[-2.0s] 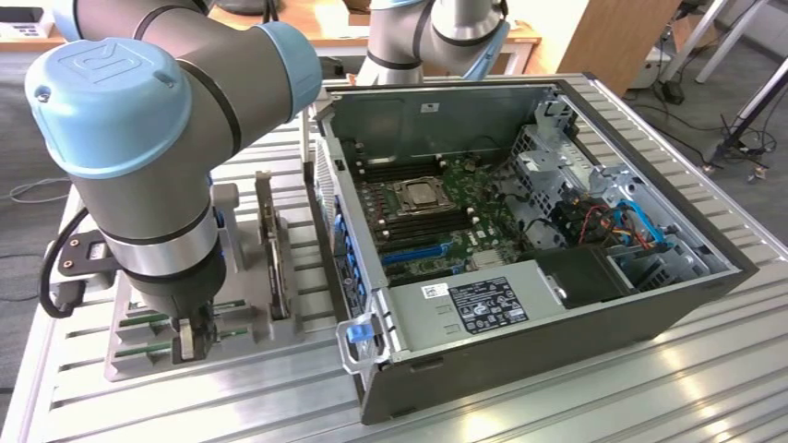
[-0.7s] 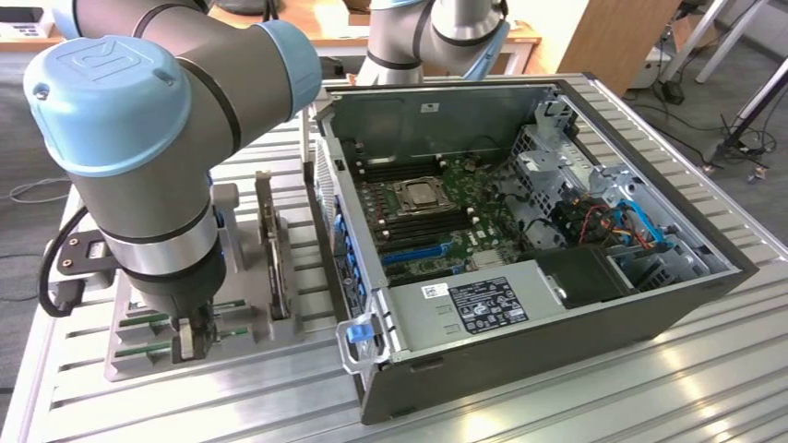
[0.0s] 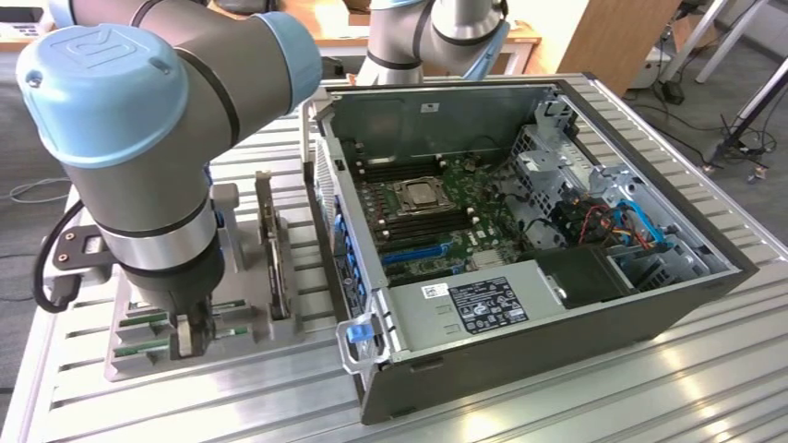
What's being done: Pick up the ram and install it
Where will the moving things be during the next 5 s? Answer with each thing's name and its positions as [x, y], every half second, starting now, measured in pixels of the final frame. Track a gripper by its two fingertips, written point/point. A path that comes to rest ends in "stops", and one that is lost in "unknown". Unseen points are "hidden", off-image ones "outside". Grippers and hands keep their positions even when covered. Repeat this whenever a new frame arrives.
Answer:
green RAM stick: [181, 341] [180, 339] [178, 337] [176, 333] [173, 329] [170, 324] [167, 319] [163, 314] [160, 308] [157, 303] [153, 298]
black robot gripper: [206, 337]/[204, 333] [205, 335]/[204, 332] [203, 333]/[201, 329] [201, 329]/[200, 325] [199, 325]/[198, 321] [197, 320]/[195, 317] [194, 315]/[193, 312] [191, 310]/[190, 306] [189, 305]/[188, 301] [187, 299]/[185, 296] [184, 294]/[183, 291]

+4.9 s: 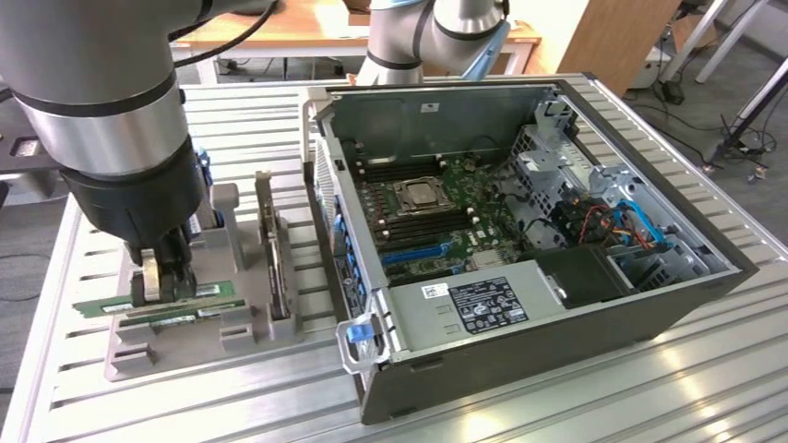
green RAM stick: [154, 299] [151, 294] [147, 287] [143, 281] [138, 271] [130, 260] [124, 251] [118, 242] [113, 234] [110, 229] [107, 226]
black robot gripper: [185, 295]/[183, 292] [182, 290]/[181, 286] [179, 284]/[177, 280] [175, 277]/[174, 273] [170, 268]/[168, 264] [163, 256]/[162, 252] [158, 247]/[157, 243] [154, 237]/[152, 233] [150, 229]/[149, 226] [147, 224]/[146, 220] [145, 220]/[144, 217]

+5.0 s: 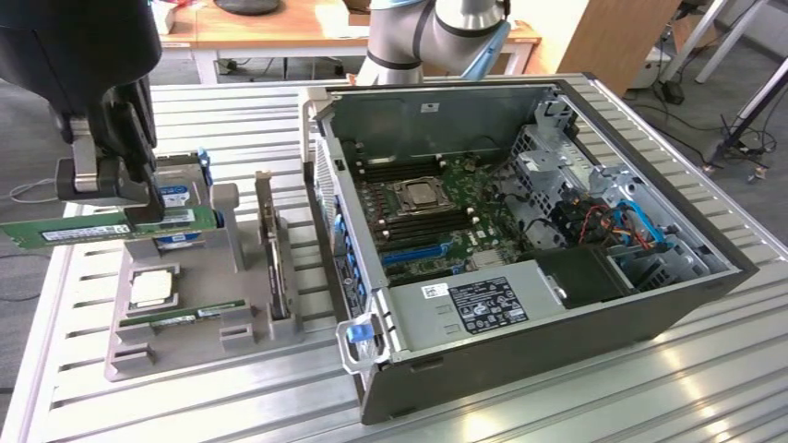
green RAM stick: [107, 226] [109, 226] [117, 226] [132, 223] [148, 221] [164, 219] [181, 217] [203, 214] [224, 211] [247, 208] [262, 206]
black robot gripper: [145, 220]/[144, 217] [147, 220]/[146, 217] [154, 219]/[153, 216] [169, 217]/[168, 213] [184, 215]/[183, 212] [199, 214]/[197, 210] [215, 212]/[214, 208] [237, 208]/[236, 204] [259, 205]/[258, 201] [283, 202]/[281, 198] [297, 201]/[295, 197]

